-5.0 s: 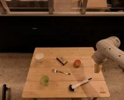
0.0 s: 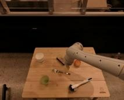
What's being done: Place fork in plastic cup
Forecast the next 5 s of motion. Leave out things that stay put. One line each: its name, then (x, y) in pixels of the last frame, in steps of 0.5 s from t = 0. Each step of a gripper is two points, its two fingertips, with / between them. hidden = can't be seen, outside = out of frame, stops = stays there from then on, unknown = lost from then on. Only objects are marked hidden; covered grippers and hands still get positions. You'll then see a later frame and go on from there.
robot's right gripper: (64, 72)/(63, 59) (61, 71)/(60, 58) (60, 71)/(60, 59) (59, 72)/(59, 60) (60, 72)/(60, 60) (60, 70)/(60, 63) (60, 67)/(59, 64) (60, 68)/(59, 64) (60, 72)/(59, 62) (60, 74)/(59, 62) (59, 75)/(58, 64)

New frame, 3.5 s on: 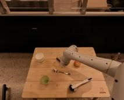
metal fork: (61, 72) (61, 72) (61, 72) (61, 72) (61, 71) (60, 70) (60, 70) (60, 69) (60, 68) (59, 67) (59, 66)
robot's right gripper: (60, 68)/(59, 64) (60, 72)/(59, 62) (60, 74)/(59, 62) (59, 75)/(58, 64) (59, 77)/(58, 66) (60, 78)/(59, 66) (60, 75)/(59, 70) (60, 72)/(60, 72) (60, 72)/(60, 71) (60, 71)/(60, 70) (60, 68)/(60, 68)

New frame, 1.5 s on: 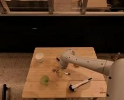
metal fork: (61, 72) (61, 71) (60, 70) (60, 70) (60, 69) (60, 68) (59, 67) (59, 66) (59, 66) (59, 65) (59, 64)
robot's right gripper: (59, 75)/(58, 64) (59, 77)/(58, 66) (60, 78)/(59, 66) (60, 75)/(59, 70) (60, 72)/(60, 72) (60, 72)/(60, 71) (60, 71)/(60, 70) (60, 68)/(60, 68) (59, 67)/(59, 66) (58, 66)/(58, 65) (58, 65)/(57, 64)

